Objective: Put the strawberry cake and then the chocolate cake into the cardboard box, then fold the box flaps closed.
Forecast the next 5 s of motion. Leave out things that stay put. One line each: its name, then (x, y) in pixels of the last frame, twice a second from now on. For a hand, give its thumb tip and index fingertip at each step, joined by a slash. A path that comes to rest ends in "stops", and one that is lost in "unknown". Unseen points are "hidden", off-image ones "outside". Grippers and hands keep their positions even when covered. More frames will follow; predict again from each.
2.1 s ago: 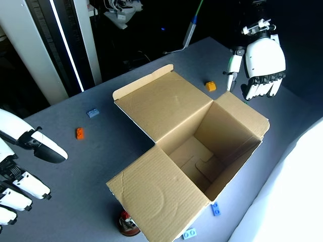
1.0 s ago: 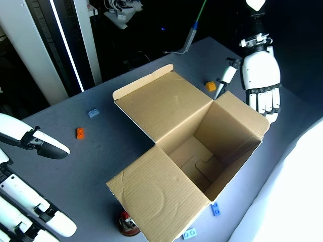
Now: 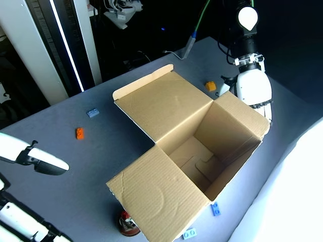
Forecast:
red and white strawberry cake: hidden hidden hidden hidden hidden hidden hidden (253, 103) (264, 99) (278, 95) (274, 91)
left robot hand: (67, 168)/(78, 241) (70, 164)/(81, 241) (73, 160)/(84, 238) (74, 158)/(87, 232) (75, 155)/(90, 227) (77, 153)/(92, 223) (76, 154)/(92, 223) (76, 154)/(91, 223) (76, 153)/(91, 223) stops
right robot hand: (218, 104)/(251, 126) (214, 108)/(242, 129) (213, 111)/(236, 129) (215, 112)/(235, 128) (217, 113)/(233, 126) (219, 112)/(234, 125) (228, 106)/(246, 122) (237, 101)/(258, 117) (249, 100)/(269, 114) (261, 99)/(280, 111) (256, 96)/(275, 108)

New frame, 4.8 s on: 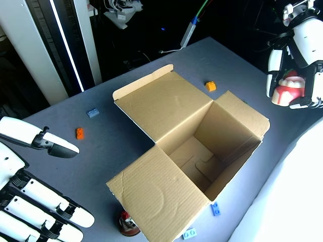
red and white strawberry cake: (289, 90) (252, 92) (226, 93) (214, 107) (203, 120) (205, 131) (201, 139) (195, 161) (195, 166) stops
left robot hand: (77, 152)/(92, 221) (77, 152)/(92, 220) (77, 152)/(92, 220) (77, 151)/(94, 219) (78, 151)/(96, 218) (82, 148)/(100, 214) (83, 147)/(101, 213) (81, 153)/(96, 225) (84, 166)/(102, 236) (89, 179)/(111, 241) (96, 192)/(121, 241)
right robot hand: (269, 96)/(291, 106) (236, 96)/(252, 111) (213, 97)/(225, 112) (205, 107)/(212, 124) (196, 117)/(199, 136) (200, 123)/(204, 147) (197, 127)/(204, 164) (198, 123)/(217, 166) (220, 116)/(262, 160) (236, 108)/(291, 150) (234, 99)/(283, 138)

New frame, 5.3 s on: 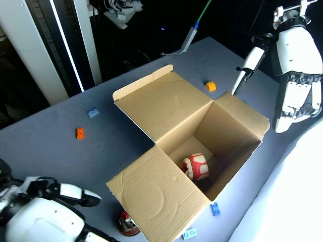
brown chocolate cake: (130, 223) (130, 223) (130, 223) (129, 219) (126, 214) (111, 221) (88, 234) (103, 218) (144, 186) hidden hidden
left robot hand: (99, 199)/(126, 241) (113, 198)/(143, 241) (121, 197)/(150, 239) (124, 200)/(145, 233) (123, 202)/(139, 229) (112, 208)/(126, 236) (89, 219)/(104, 241) (100, 203)/(122, 229) (137, 170)/(170, 208) (194, 130)/(224, 147) (203, 133)/(231, 147)
right robot hand: (234, 94)/(279, 131) (236, 94)/(278, 129) (239, 92)/(278, 127) (242, 91)/(282, 125) (238, 90)/(273, 125) (241, 91)/(280, 125) (245, 91)/(286, 124) (241, 89)/(278, 121) (236, 87)/(269, 118) (229, 85)/(260, 116) (228, 85)/(257, 114)

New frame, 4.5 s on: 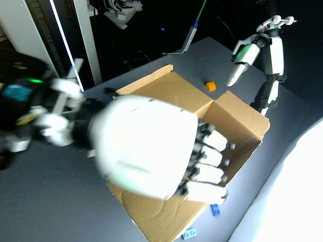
left robot hand: (194, 130)/(224, 147) (203, 133)/(231, 147) (212, 136)/(237, 147) (216, 132)/(240, 144) (214, 127)/(244, 147) (212, 128)/(251, 161) (211, 131)/(256, 178) (210, 134)/(262, 194) (171, 155)/(216, 210) (132, 175)/(170, 226) (93, 196)/(124, 241)
right robot hand: (229, 85)/(260, 116) (228, 85)/(257, 114) (227, 84)/(254, 113) (227, 84)/(254, 113) (228, 83)/(255, 113) (228, 79)/(257, 112) (228, 74)/(259, 111) (229, 69)/(261, 109) (221, 65)/(247, 111) (213, 61)/(234, 112) (205, 57)/(220, 113)

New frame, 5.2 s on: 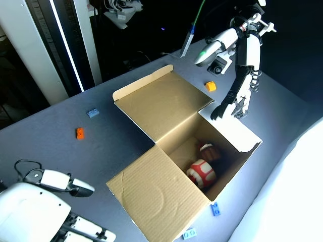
cardboard box with flaps: (184, 151) (184, 151) (184, 151) (185, 148) (189, 140) (189, 139) stops
left robot hand: (93, 191)/(115, 238) (110, 164)/(135, 203) (121, 159)/(142, 194) (134, 154)/(166, 203) (154, 150)/(201, 193) (174, 140)/(217, 179) (178, 139)/(221, 177) (179, 138)/(222, 176) (179, 140)/(228, 185) (152, 166)/(200, 221) (117, 175)/(150, 241)
right robot hand: (197, 64)/(214, 118) (183, 72)/(205, 126) (180, 77)/(202, 128) (179, 73)/(198, 126) (198, 60)/(222, 118) (212, 69)/(238, 118) (218, 70)/(241, 113) (217, 67)/(236, 106) (203, 61)/(217, 99) (182, 50)/(197, 89) (164, 40)/(184, 77)

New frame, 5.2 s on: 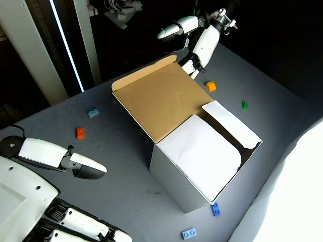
cardboard box with flaps: (188, 136) (191, 129) (198, 134) (206, 146) (208, 150) (207, 153) (205, 154) stops
left robot hand: (105, 171)/(130, 240) (102, 172)/(125, 238) (102, 172)/(126, 238) (102, 172)/(127, 239) (103, 172)/(128, 239) (103, 172)/(128, 239) (102, 173)/(127, 240) (101, 174)/(126, 241) (100, 174)/(125, 241) (98, 175)/(114, 233) (97, 175)/(96, 220)
right robot hand: (158, 37)/(180, 72) (172, 28)/(197, 69) (183, 22)/(209, 75) (190, 21)/(204, 88) (191, 39)/(209, 104) (190, 62)/(216, 122) (178, 75)/(198, 133) (170, 79)/(184, 134) (177, 63)/(190, 115) (187, 39)/(200, 88) (192, 30)/(202, 74)

